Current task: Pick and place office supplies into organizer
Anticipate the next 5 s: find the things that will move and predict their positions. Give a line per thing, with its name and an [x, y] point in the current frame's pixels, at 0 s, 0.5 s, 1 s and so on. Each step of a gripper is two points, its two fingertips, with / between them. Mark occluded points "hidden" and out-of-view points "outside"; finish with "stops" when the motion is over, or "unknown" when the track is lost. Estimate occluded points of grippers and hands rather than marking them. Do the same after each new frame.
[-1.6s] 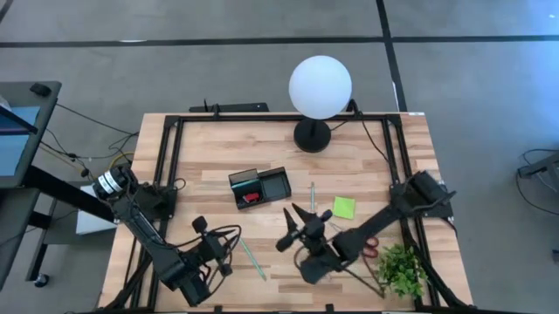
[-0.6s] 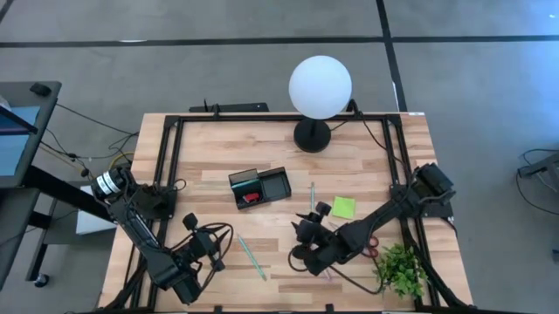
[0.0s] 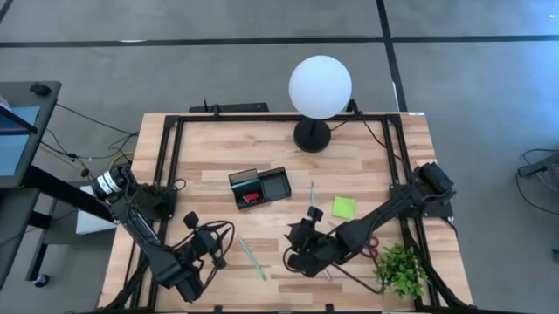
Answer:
red-handled scissors: [358, 242] [358, 242] [358, 242] [358, 242] [358, 242] [358, 242] [357, 242] [335, 236] [289, 205] [262, 191] [252, 188]
robot's left gripper: [227, 223]/[230, 226] [227, 222]/[229, 226] [226, 223]/[229, 226] [225, 226]/[227, 230] [225, 227]/[227, 231] [225, 227]/[227, 230] [223, 225]/[225, 228] [211, 221]/[214, 224] [208, 222]/[210, 226] [202, 209]/[204, 213] [207, 193]/[210, 199]
robot's right gripper: [285, 235]/[288, 227] [291, 232]/[296, 226] [341, 242]/[346, 239] [359, 256]/[364, 253] [361, 260]/[367, 254] [362, 263]/[368, 256] [356, 256]/[357, 254] [333, 254]/[333, 254] [278, 220]/[278, 220] [251, 205]/[251, 205] [250, 212]/[250, 212]

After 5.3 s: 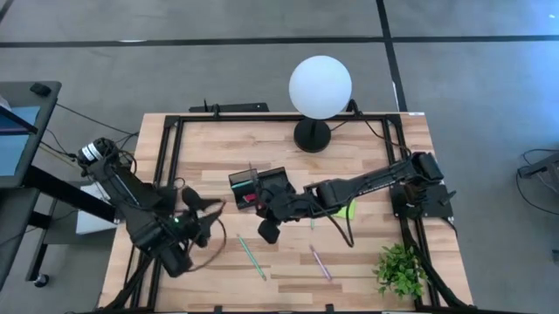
red-handled scissors: [256, 190] [253, 193] [244, 206] [240, 212] [240, 214] [241, 214] [233, 198] [219, 176] [224, 168] [235, 167] [245, 166]
robot's left gripper: [219, 197]/[221, 208] [234, 215]/[231, 219] [242, 217]/[238, 221] [245, 217]/[240, 220] [245, 214]/[242, 215] [243, 212]/[242, 213] [237, 194]/[237, 195] [221, 175]/[223, 176] [225, 163]/[227, 163] [262, 164]/[263, 166] [256, 158]/[256, 159]
robot's right gripper: [257, 213]/[257, 213] [254, 218]/[255, 218] [240, 232]/[240, 232] [237, 241]/[237, 240] [237, 240]/[237, 240] [235, 243]/[236, 236] [248, 216]/[248, 203] [268, 247]/[267, 232] [258, 220]/[259, 207] [254, 205]/[256, 193] [262, 230]/[262, 217]

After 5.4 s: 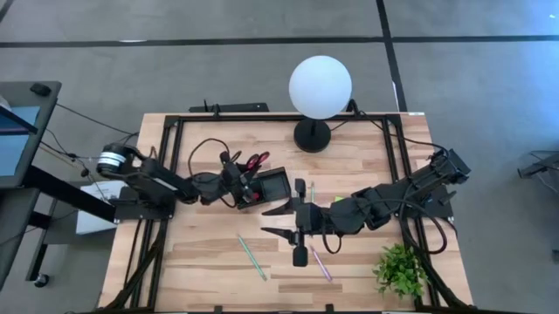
robot's left gripper: [261, 163]/[261, 164] [266, 163]/[270, 169] [265, 160]/[271, 166] [246, 159]/[255, 168] [224, 181]/[229, 195] [225, 185]/[230, 199] stops
robot's right gripper: [262, 229]/[262, 216] [263, 229]/[264, 217] [272, 227]/[274, 216] [284, 235]/[287, 225] [302, 231]/[307, 226] [298, 223]/[303, 218] [296, 229]/[302, 225] [293, 226]/[299, 222] [293, 229]/[298, 224] [288, 252]/[292, 246] [289, 251]/[293, 245]

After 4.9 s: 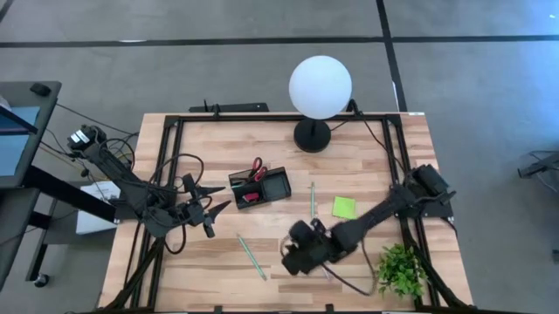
purple pen: [321, 263] [321, 263] [321, 263] [321, 263] [321, 263] [318, 261] [314, 259] [309, 251] [303, 243] hidden hidden
robot's right gripper: [286, 248]/[290, 242] [304, 275]/[307, 268] [306, 285]/[309, 278] [329, 287]/[333, 281] [329, 281]/[333, 276] [324, 273]/[328, 268] [318, 268]/[322, 263] [315, 263]/[317, 260] [307, 250]/[309, 249] [283, 209]/[284, 208] [267, 184]/[268, 183]

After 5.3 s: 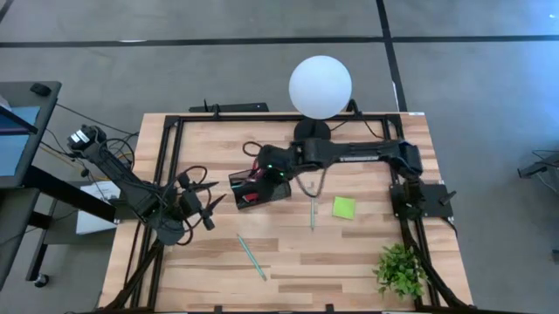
mint green pencil: [313, 206] [327, 206] [330, 204] [330, 204] [330, 204] [330, 204] [330, 204] [330, 204] [331, 203] [329, 200] [321, 206]
robot's left gripper: [220, 182]/[226, 193] [220, 183]/[227, 194] [222, 188]/[227, 200] [225, 198]/[229, 210] stops
robot's right gripper: [265, 181]/[266, 180] [262, 174]/[262, 174] [268, 219]/[269, 217] [288, 241]/[293, 233] [325, 216]/[331, 210] [308, 229]/[313, 222] [313, 231]/[317, 227] [309, 234]/[313, 230] [310, 233]/[314, 227] [314, 226]/[318, 221] [313, 227]/[317, 223]

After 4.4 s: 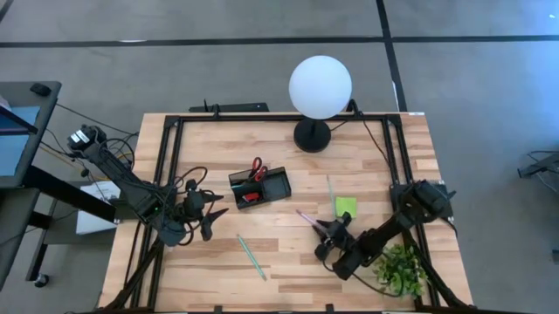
purple pen: [311, 222] [312, 221] [311, 220] [300, 213] [277, 196] [253, 180] hidden hidden hidden hidden hidden
mint green pencil: [332, 198] [322, 206] [321, 207] [318, 209] [312, 214] [306, 219] stops
robot's right gripper: [313, 225]/[317, 220] [314, 229]/[317, 224] [314, 225]/[317, 222] [305, 229]/[306, 228] [278, 213]/[279, 212] [271, 188]/[272, 187] [255, 183]/[256, 182] [252, 178]/[254, 178] [254, 181]/[256, 181] [255, 181]/[257, 181] [252, 177]/[256, 176]

